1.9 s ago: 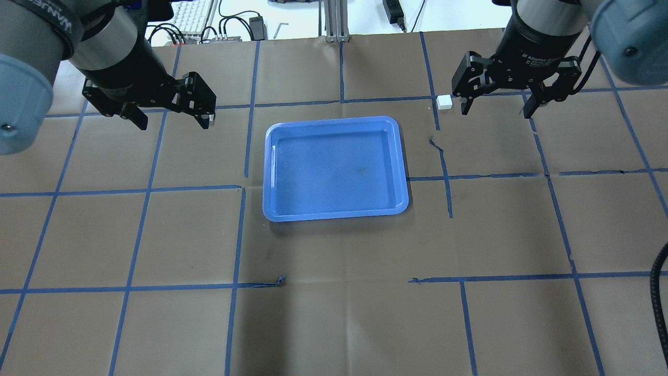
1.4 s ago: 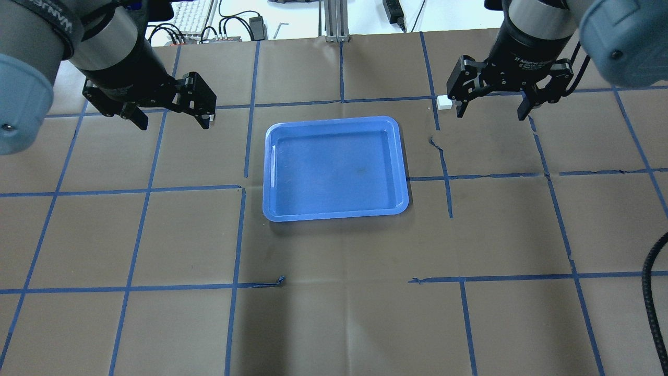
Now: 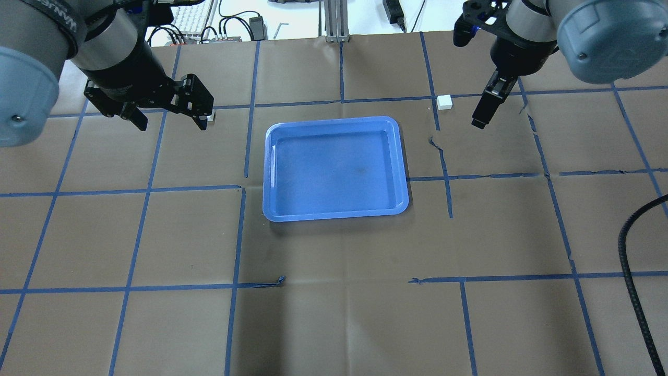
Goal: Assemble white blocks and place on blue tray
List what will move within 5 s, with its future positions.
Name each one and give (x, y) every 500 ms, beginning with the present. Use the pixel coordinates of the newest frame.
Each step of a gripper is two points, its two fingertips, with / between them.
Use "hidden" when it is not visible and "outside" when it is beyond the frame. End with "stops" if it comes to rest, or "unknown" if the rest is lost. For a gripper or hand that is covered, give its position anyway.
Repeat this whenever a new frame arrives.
small white block: (444, 102) (444, 102) (444, 102) (444, 102) (444, 102) (444, 102) (444, 102) (444, 102) (445, 100) (453, 88) (457, 87)
robot's left gripper: (150, 126)/(203, 125) (159, 121)/(206, 119) (175, 115)/(214, 114) (194, 110)/(227, 111) (188, 110)/(219, 112) (191, 107)/(219, 110) (198, 111)/(215, 112) (199, 108)/(212, 109) (228, 107)/(240, 112) (289, 126)/(295, 137) (319, 149)/(319, 162)
robot's right gripper: (477, 125)/(498, 92) (501, 99)/(500, 63) (494, 60)/(489, 27) (469, 81)/(462, 52) (455, 106)/(450, 78) (451, 113)/(446, 85) (449, 117)/(443, 88) (446, 114)/(442, 94) (446, 105)/(443, 94) (452, 90)/(452, 79) (456, 96)/(456, 83)

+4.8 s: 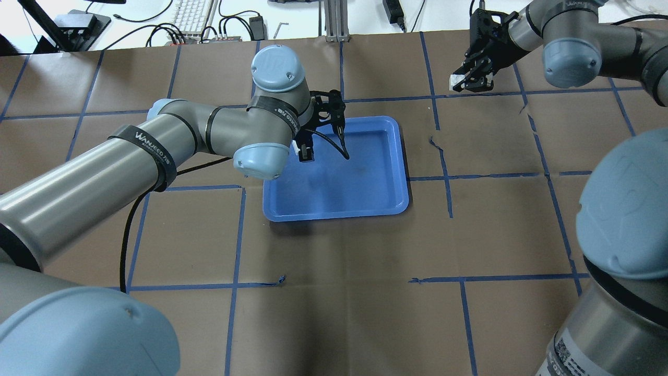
small white block: (457, 81) (448, 101) (423, 129) (412, 142) (409, 143) (402, 146) (382, 155) (361, 163) (344, 171) (341, 175) (340, 177)
robot's left gripper: (306, 139)/(308, 152) (336, 157)/(335, 171) (341, 175)/(339, 188) (336, 177)/(335, 190) (336, 162)/(332, 194) (314, 143)/(311, 179) (232, 137)/(237, 179) (188, 134)/(218, 167) (157, 135)/(209, 146) (161, 131)/(217, 127) (164, 127)/(219, 121)
robot's right gripper: (455, 90)/(455, 78) (451, 108)/(451, 95) (419, 138)/(418, 125) (410, 150)/(410, 136) (407, 151)/(407, 138) (399, 150)/(400, 136) (372, 157)/(373, 143) (345, 171)/(346, 158) (342, 178)/(343, 165) (339, 182)/(340, 169) (338, 183)/(339, 170)

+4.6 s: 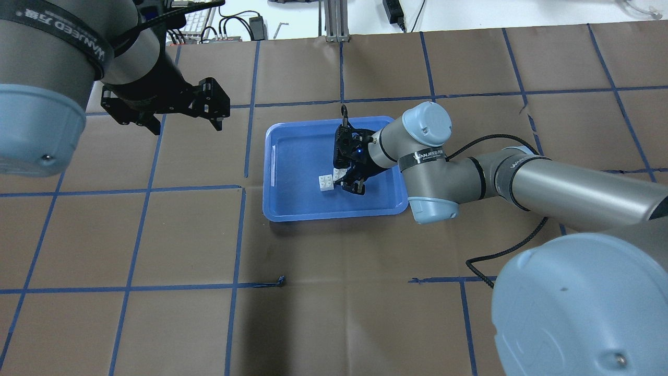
robot's right gripper: (338, 182)/(339, 169) (338, 184)/(339, 171) (338, 186)/(338, 173) (337, 186)/(338, 173) (337, 187)/(338, 174) (337, 187)/(338, 174) (335, 189)/(336, 176) (335, 191)/(336, 174) (335, 193)/(336, 174) (335, 189)/(338, 159) (342, 164)/(352, 131)

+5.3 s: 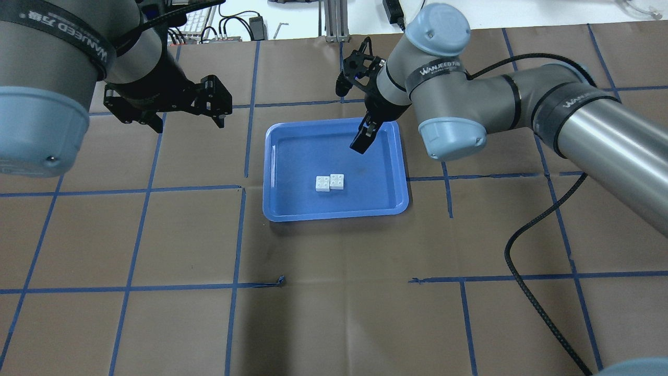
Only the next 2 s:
robot's right gripper: (355, 147)/(371, 116) (394, 129)/(424, 105) (438, 129)/(479, 115) (452, 133)/(504, 128) (452, 131)/(506, 128)

